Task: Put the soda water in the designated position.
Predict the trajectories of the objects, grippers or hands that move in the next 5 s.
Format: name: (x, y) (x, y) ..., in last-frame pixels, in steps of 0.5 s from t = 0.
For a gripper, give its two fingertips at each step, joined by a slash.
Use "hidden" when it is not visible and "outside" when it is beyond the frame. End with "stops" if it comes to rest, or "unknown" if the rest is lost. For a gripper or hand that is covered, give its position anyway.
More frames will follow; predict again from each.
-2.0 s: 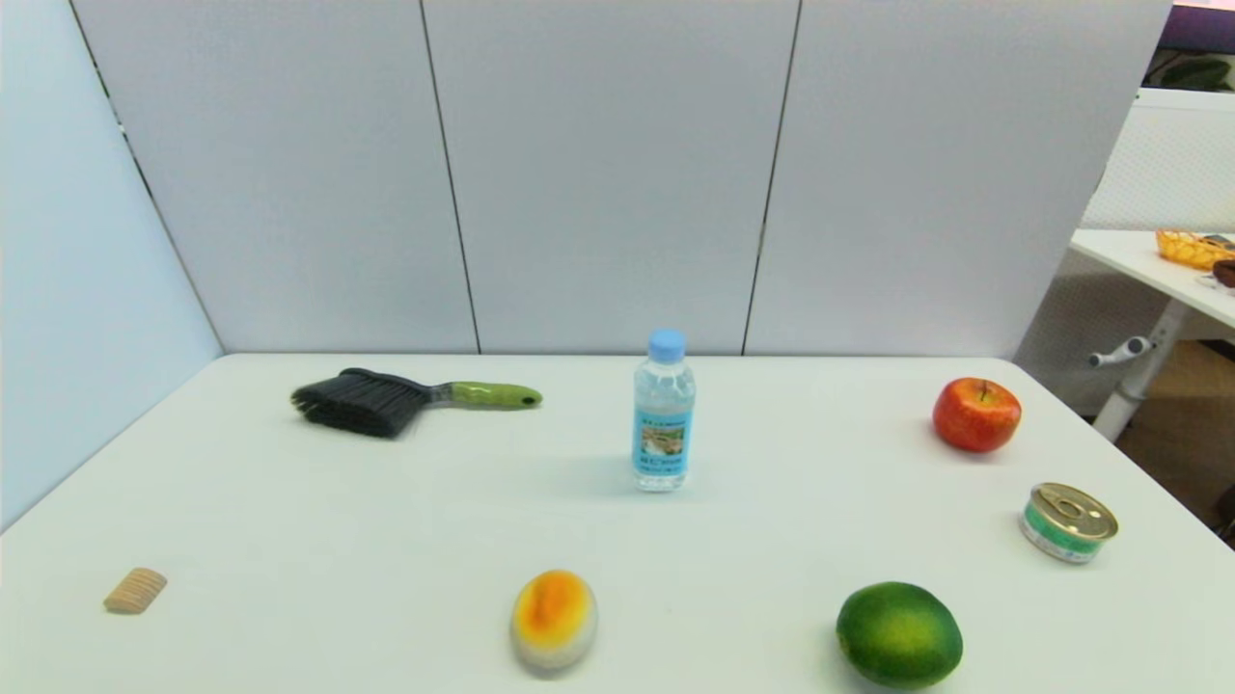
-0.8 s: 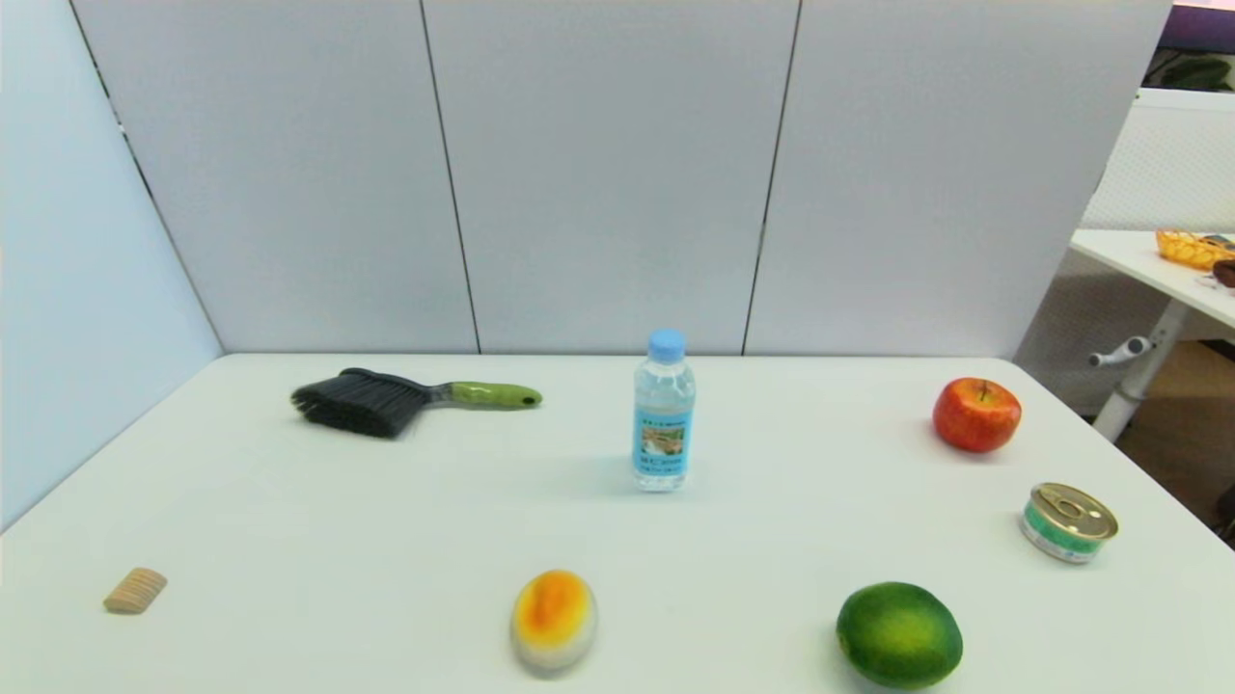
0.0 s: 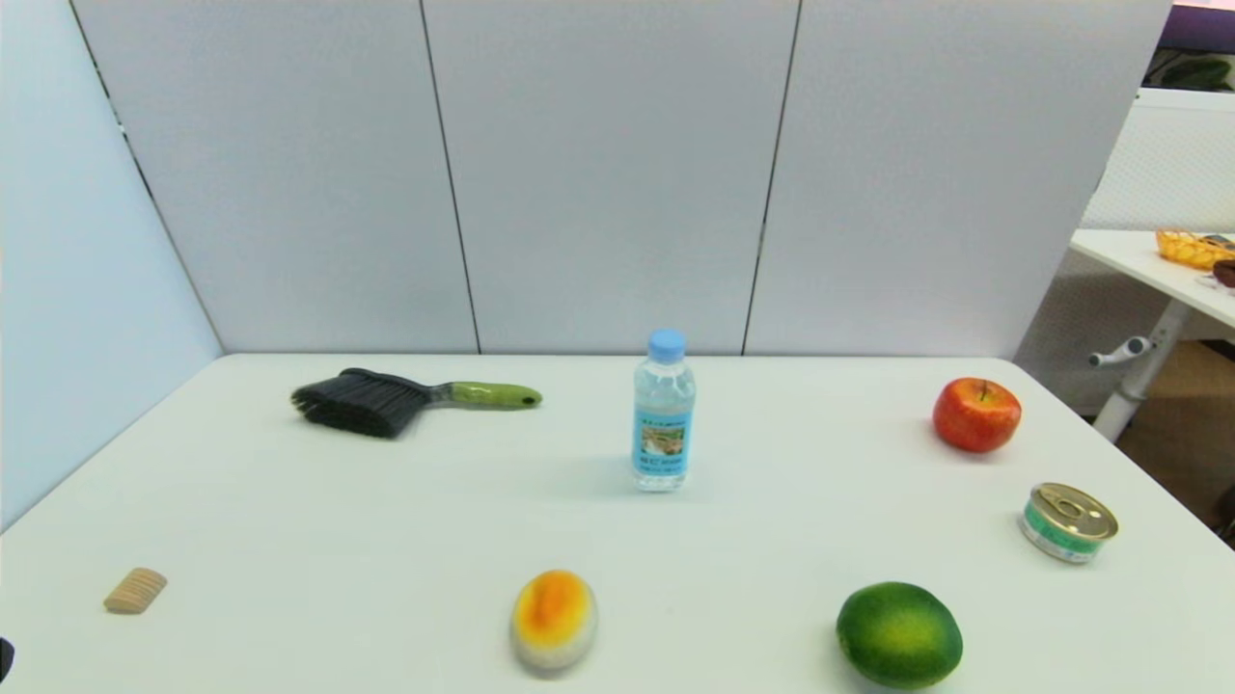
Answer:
robot's left gripper: outside outside/(90, 593) (273, 367)/(379, 428) (469, 390)/(585, 465) (492, 403)/(620, 462) (515, 392)/(654, 434) (550, 400)/(688, 440) (571, 407)/(704, 445) (616, 403)/(745, 433) (633, 402)/(755, 429) (622, 390)/(737, 410)

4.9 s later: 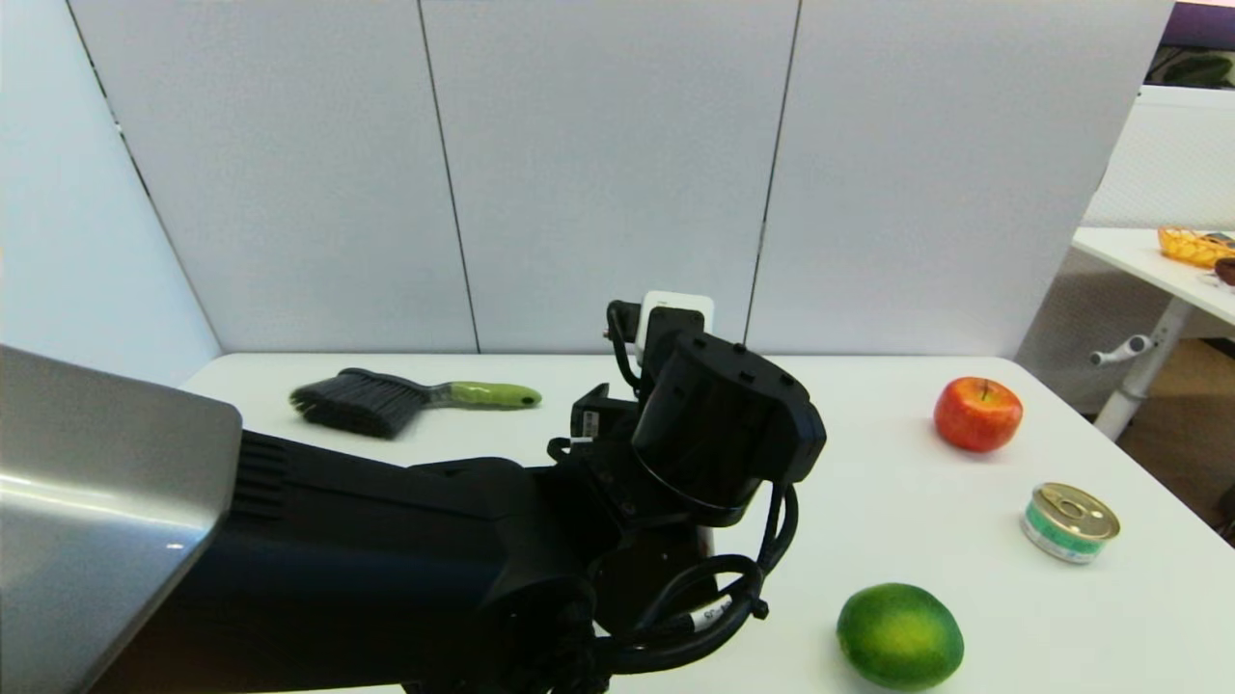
small clear water bottle with blue cap: (664, 413) (664, 413) (664, 413) (664, 413) (664, 413) (664, 413) (662, 402) (656, 372) hidden hidden (442, 256)
robot's left gripper: (622, 391)/(736, 411) (631, 390)/(741, 408) (639, 394)/(741, 410) (635, 388)/(729, 400) (631, 381)/(721, 391) (649, 378)/(702, 383) (646, 375)/(699, 379) (641, 337)/(696, 339) (587, 306)/(639, 306) (510, 267)/(560, 265) (431, 234)/(482, 233)

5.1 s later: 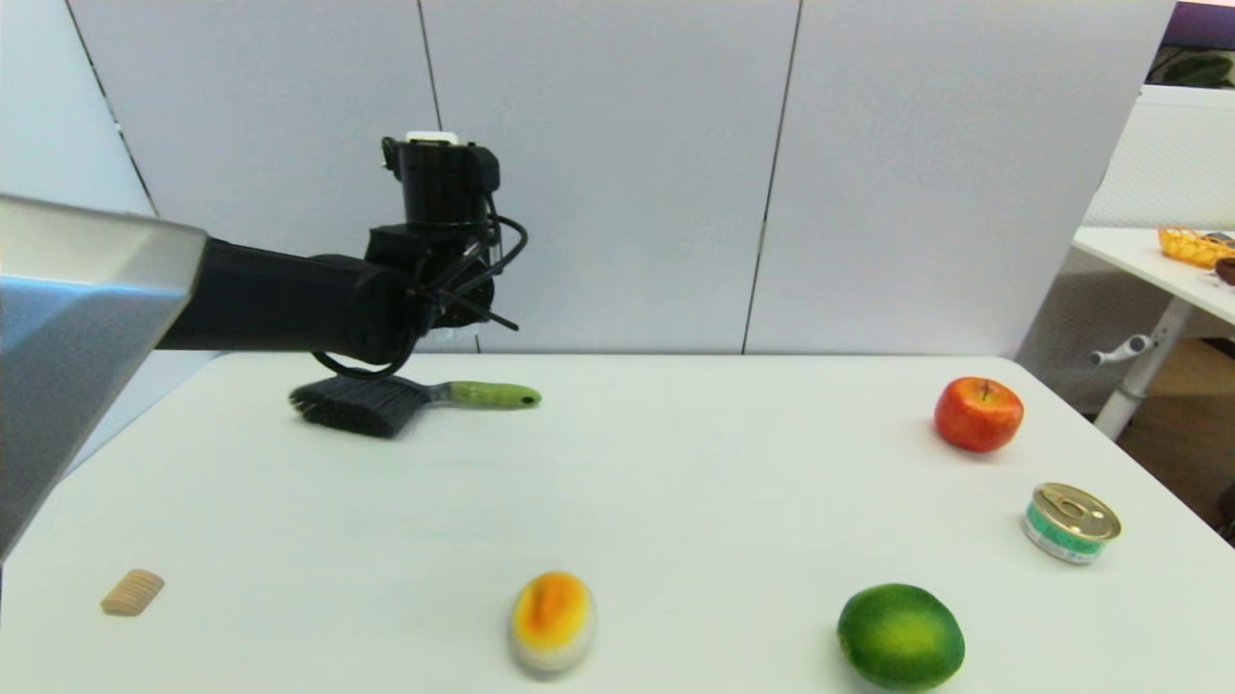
small clear water bottle with blue cap: (442, 256) (363, 244) (279, 253) (222, 268) (217, 295) (221, 309) (234, 321) (242, 330) (225, 333) (222, 339) (229, 347)
robot's left gripper: (418, 231)/(471, 230) (331, 215)/(388, 213) (240, 221)/(302, 217) (182, 232)/(248, 228) (183, 263)/(246, 259) (188, 279)/(249, 274) (194, 294)/(252, 290) (222, 302)/(275, 300) (191, 299)/(247, 299) (208, 313)/(260, 313) (217, 322)/(268, 322)

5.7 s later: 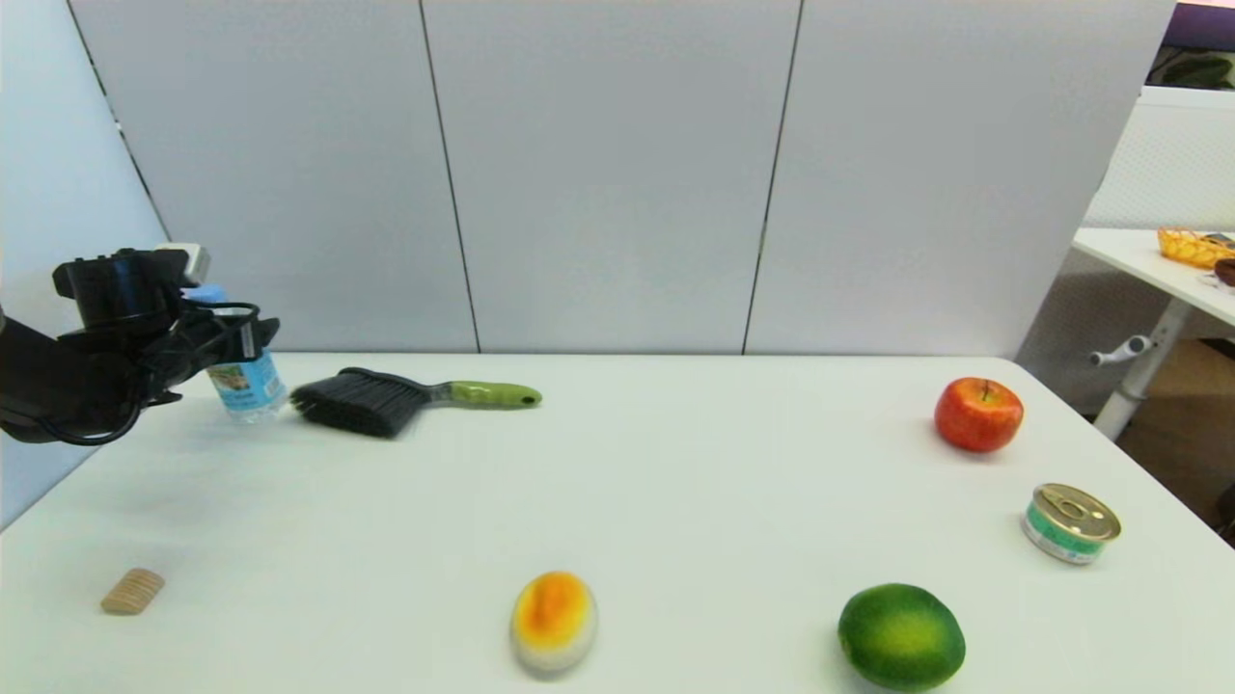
robot's left gripper: (205, 322)/(277, 322) (191, 315)/(276, 315) (166, 265)/(261, 268) (130, 250)/(239, 254) (113, 264)/(239, 271) outside/(177, 367) outside/(118, 601) outside outside outside outside

